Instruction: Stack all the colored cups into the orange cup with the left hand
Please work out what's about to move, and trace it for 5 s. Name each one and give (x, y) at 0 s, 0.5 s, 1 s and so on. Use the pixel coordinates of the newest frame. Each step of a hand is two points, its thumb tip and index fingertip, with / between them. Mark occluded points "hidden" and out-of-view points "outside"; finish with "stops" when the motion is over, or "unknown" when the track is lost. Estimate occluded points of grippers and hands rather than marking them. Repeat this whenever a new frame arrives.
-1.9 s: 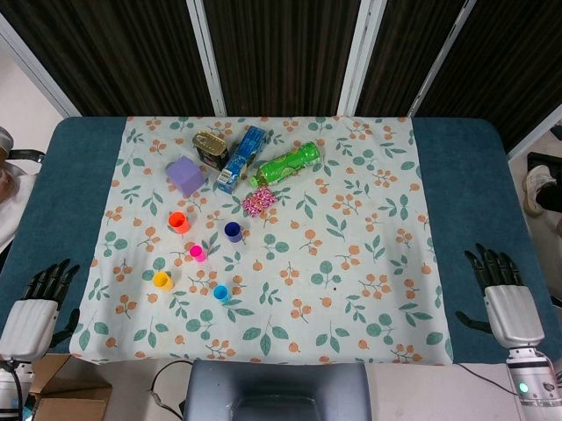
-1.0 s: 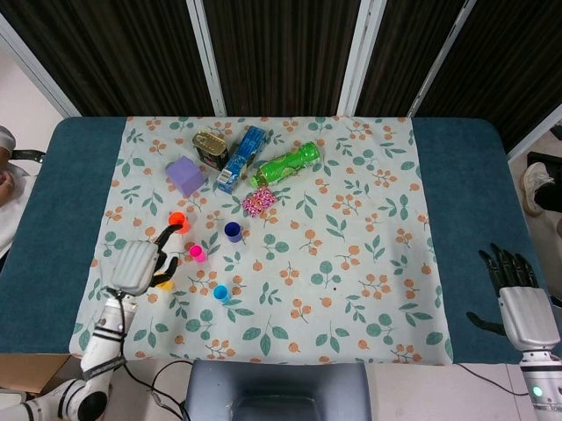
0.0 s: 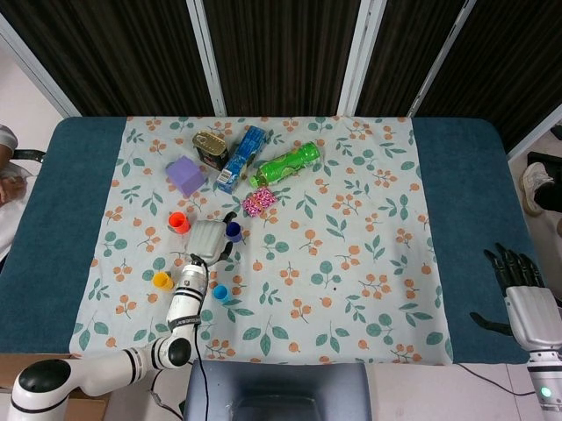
dark blue cup: (234, 232) (227, 230) (193, 215) (178, 213) (178, 219) stops
yellow cup: (162, 281) (162, 281) (162, 281) (162, 281) (162, 281) (162, 281) (162, 281) (162, 281) (160, 274) (161, 227) (167, 212)
left robot hand: (231, 243)/(235, 215) (224, 238)/(227, 218) (191, 225)/(191, 204) (176, 222)/(175, 201) (178, 228)/(177, 196) (185, 253)/(188, 209) (168, 286)/(173, 243) (163, 291)/(168, 263) (160, 283)/(164, 263) (162, 238)/(164, 218) (169, 221)/(169, 201)

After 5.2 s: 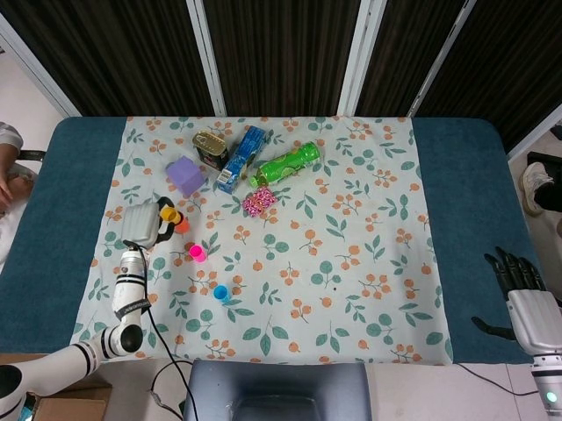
light blue cup: (222, 294) (222, 294) (222, 294) (222, 294) (222, 294) (222, 292) (199, 262) (169, 217) (174, 213) (177, 218) (177, 219)
left robot hand: (172, 225)/(172, 205) (182, 230)/(180, 193) (202, 278)/(207, 235) (218, 309)/(227, 270) (220, 307)/(229, 278) (219, 303)/(226, 281) (199, 272)/(202, 253) (171, 226)/(170, 207) (176, 222)/(173, 198) (181, 228)/(175, 189) (197, 257)/(197, 218)
right robot hand: (472, 318)/(485, 255) (471, 319)/(483, 255) (466, 324)/(475, 260) (463, 327)/(470, 262) (463, 327)/(472, 262) (464, 326)/(473, 261) (465, 325)/(474, 261) (468, 324)/(478, 260) stops

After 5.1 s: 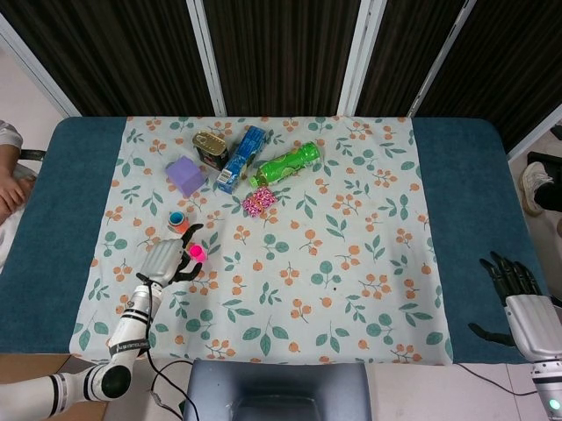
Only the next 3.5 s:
pink cup: (198, 253) (198, 253) (194, 246) (180, 226) (167, 207) (173, 215) (177, 219) (177, 219)
left robot hand: (200, 264)/(202, 225) (201, 264)/(205, 241) (197, 255)/(199, 238) (184, 234)/(184, 218) (172, 215)/(170, 199) (177, 223)/(172, 199) (169, 243)/(162, 202) (131, 302)/(132, 257)

